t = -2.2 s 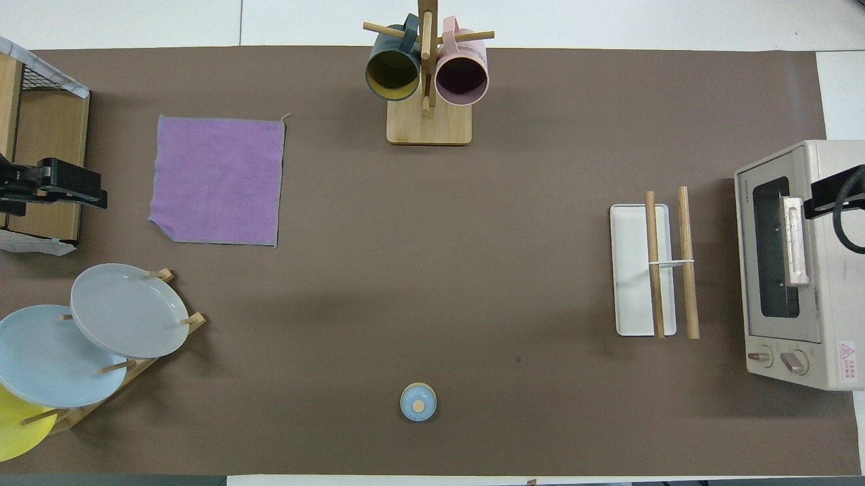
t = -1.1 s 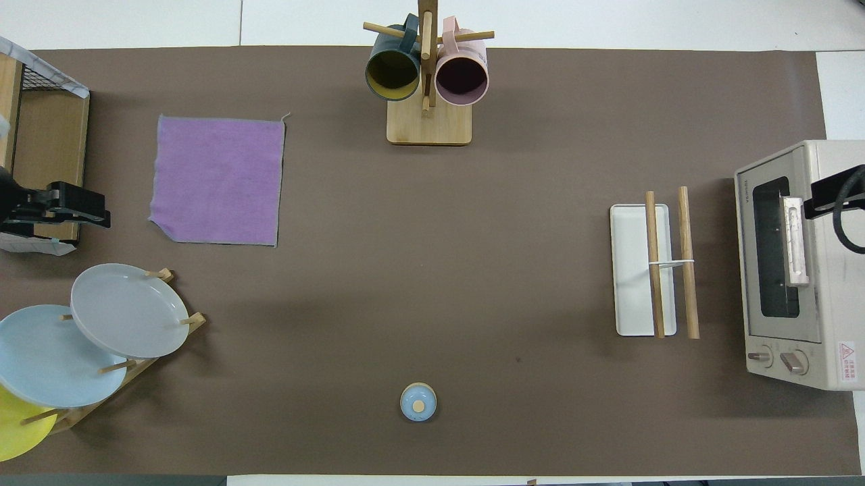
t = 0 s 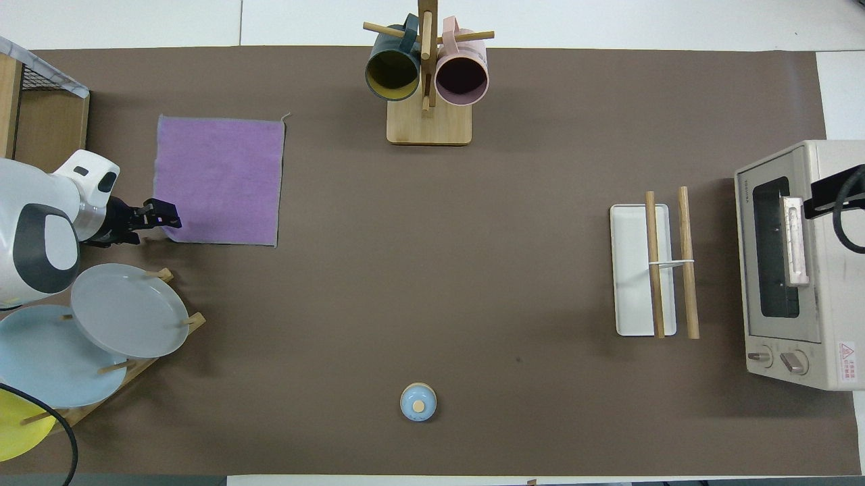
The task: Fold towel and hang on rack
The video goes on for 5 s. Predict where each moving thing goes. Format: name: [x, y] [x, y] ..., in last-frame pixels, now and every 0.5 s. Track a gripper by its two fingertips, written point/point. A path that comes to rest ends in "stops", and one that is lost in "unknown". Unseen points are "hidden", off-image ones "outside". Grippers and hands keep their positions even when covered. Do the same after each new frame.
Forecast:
purple and gray towel: [218, 180] [218, 180] [218, 180] [218, 180] [218, 180] [217, 182] [218, 184] [226, 190] [269, 209] stops
robot's left gripper: [176, 221]/[138, 236] [177, 213]/[142, 228] [171, 211]/[147, 221] [169, 212]/[151, 219] [168, 215]/[154, 221] [161, 220]/[161, 220] [151, 215]/[150, 216] [208, 212]/[207, 212] [285, 248]/[284, 247] [294, 244]/[268, 241] [252, 219]/[205, 226]
robot's right gripper: outside/[812, 210] outside/[812, 210] outside/[812, 210] outside/[812, 210] outside/[812, 210] outside/[812, 210] outside/[810, 209] outside/[807, 209] outside/[798, 209] stops

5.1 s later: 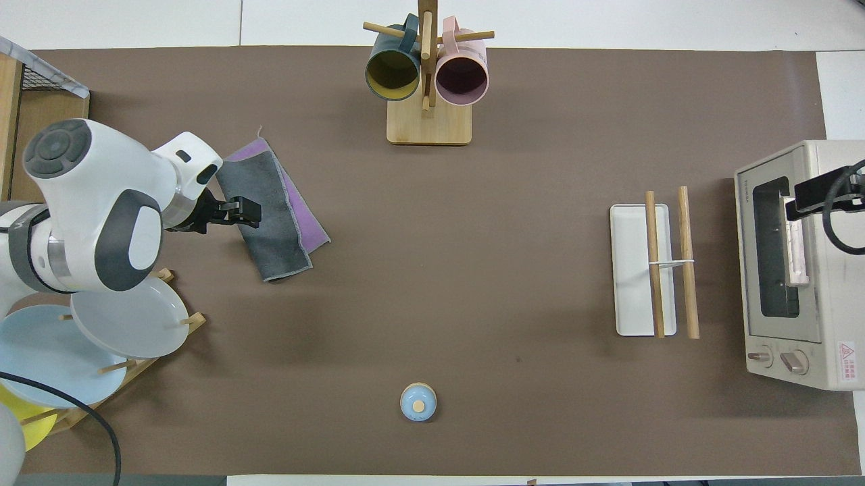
purple and gray towel: [270, 211] [270, 211] [270, 211] [270, 211] [270, 208] [276, 206] [319, 223] [407, 250] [471, 265] [502, 271] [502, 271]
robot's left gripper: [256, 220]/[213, 232] [272, 232]/[238, 251] [275, 241]/[248, 256] [272, 250]/[257, 259] [265, 254]/[264, 255] [265, 219]/[265, 220] [313, 193]/[312, 195] [403, 227]/[403, 229] [482, 248]/[482, 249] [500, 257]/[500, 258] [502, 257]/[502, 259]
robot's right gripper: outside/[791, 212] [863, 225]/[787, 222] [857, 230]/[781, 227] [851, 230]/[775, 229] [852, 232]/[776, 230] [852, 232]/[777, 230] [782, 231]/[730, 193] [710, 239]/[694, 165] [607, 251]/[603, 177] [561, 293]/[555, 224] [536, 302]/[528, 235]

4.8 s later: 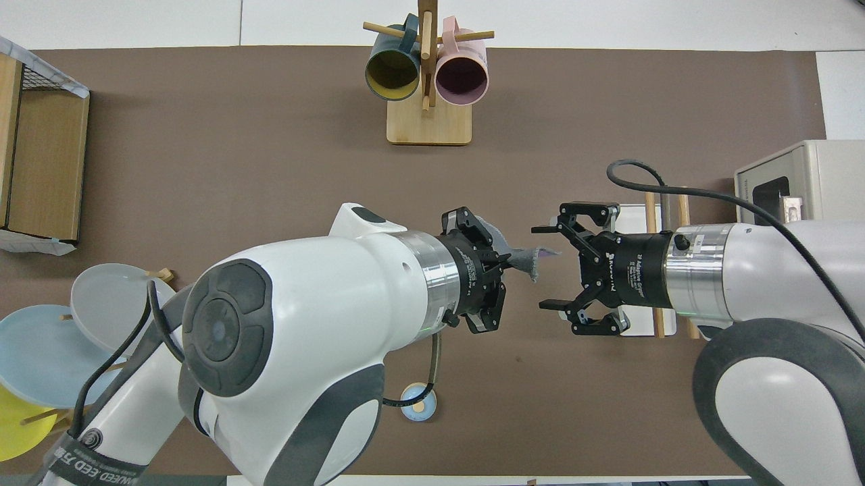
purple and gray towel: [504, 270] [499, 271] [501, 271] [503, 270] [514, 271] [625, 280] [690, 271] [692, 272] [671, 273] [662, 274] [661, 274]
robot's left gripper: [502, 257]/[502, 259] [502, 258]/[503, 259] [503, 259]/[504, 261] [504, 262]/[504, 263] [456, 204]/[463, 255] [327, 151]/[318, 216] [246, 147]/[219, 202] [190, 173]/[136, 207] [128, 218]/[55, 228] [123, 219]/[49, 227] [140, 205]/[70, 212]
robot's right gripper: [542, 300]/[535, 232] [510, 291]/[505, 227] [494, 265]/[492, 244] [493, 259]/[493, 257] [519, 260]/[518, 259] [631, 257]/[630, 256] [728, 257]/[726, 256] [737, 256]/[736, 256] [759, 262]/[728, 252] [801, 261]/[738, 245] outside/[844, 235]

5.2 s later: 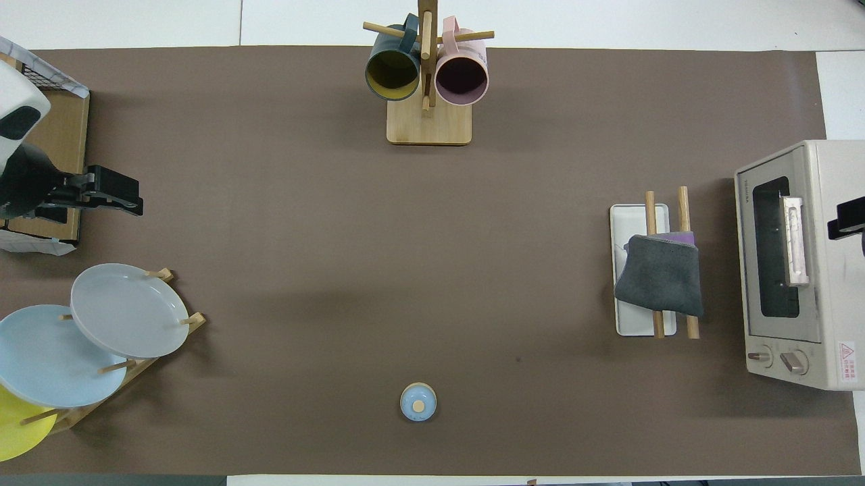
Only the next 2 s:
robot's right gripper: outside/[836, 231] outside/[814, 219] outside/[808, 219] stops

